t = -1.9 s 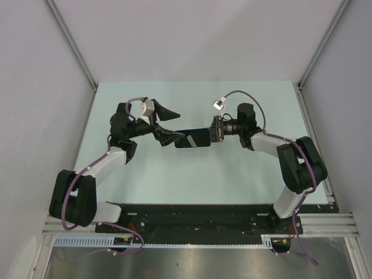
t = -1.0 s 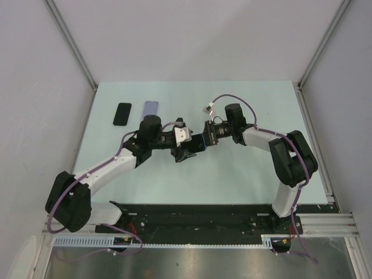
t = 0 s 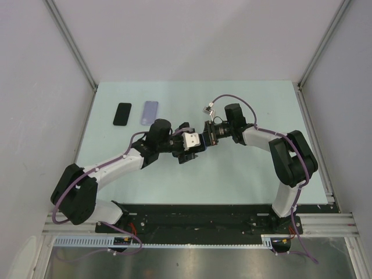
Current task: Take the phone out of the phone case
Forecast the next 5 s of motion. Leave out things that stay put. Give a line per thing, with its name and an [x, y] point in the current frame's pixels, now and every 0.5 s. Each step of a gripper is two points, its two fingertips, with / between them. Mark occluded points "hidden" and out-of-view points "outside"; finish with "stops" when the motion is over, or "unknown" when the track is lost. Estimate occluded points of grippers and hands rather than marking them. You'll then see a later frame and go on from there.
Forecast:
light blue phone case: [192, 144] [192, 144] [192, 144] [192, 144] [193, 143] [197, 139] [203, 132] [227, 122] [255, 114] [264, 111] [267, 108]
robot's right gripper: [193, 147]/[194, 147] [194, 148]/[194, 148] [195, 147]/[195, 147] [195, 147]/[196, 147] [196, 146]/[196, 146] [198, 141]/[198, 141] [203, 136]/[204, 136] [234, 111]/[234, 111] [260, 116]/[260, 116] [269, 113]/[270, 114] [271, 109]/[272, 109]

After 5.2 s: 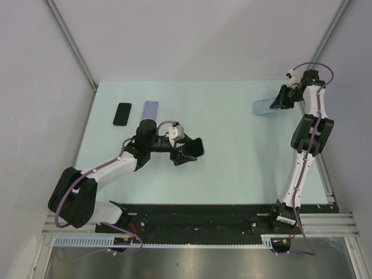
robot's right gripper: [271, 108]/[271, 108] [269, 108]/[270, 109] [269, 109]/[273, 111] [269, 106]/[276, 108] [267, 106]/[275, 107] [272, 104]/[282, 106] [266, 102]/[276, 103] [217, 122]/[222, 121] [205, 136]/[208, 135] [199, 141]/[202, 140] [195, 144]/[197, 143]

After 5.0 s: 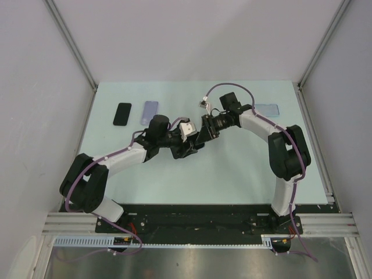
black phone: [188, 146] [187, 145] [204, 131] [218, 119] [224, 111] stops
robot's left gripper: [193, 137]/[197, 150] [192, 137]/[197, 150] [188, 126]/[196, 144] [174, 120]/[184, 137] [164, 119]/[175, 135] [163, 121]/[174, 137] [163, 122]/[174, 137] [164, 122]/[175, 138] [164, 124]/[175, 139] [160, 122]/[171, 137] [134, 113]/[151, 126]
robot's right gripper: [195, 144]/[197, 143] [195, 143]/[195, 143] [205, 134]/[206, 134] [226, 119]/[227, 119] [232, 111]/[232, 111] [234, 111]/[235, 112] [235, 110]/[238, 113] [236, 106]/[239, 109] [236, 108]/[240, 111] [240, 103]/[246, 106] [260, 100]/[271, 101]

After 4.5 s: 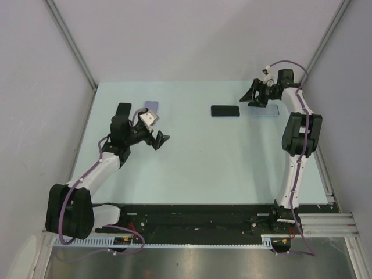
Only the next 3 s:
robot's left gripper: [157, 121]/[169, 135] [131, 113]/[149, 127] [104, 122]/[125, 131] [98, 136]/[117, 142] [100, 137]/[119, 144] stops
robot's right gripper: [241, 101]/[248, 105] [263, 101]/[275, 103] [290, 124]/[311, 122] [296, 147]/[321, 149] [306, 154]/[329, 159] [302, 155]/[324, 157] [301, 154]/[324, 157]

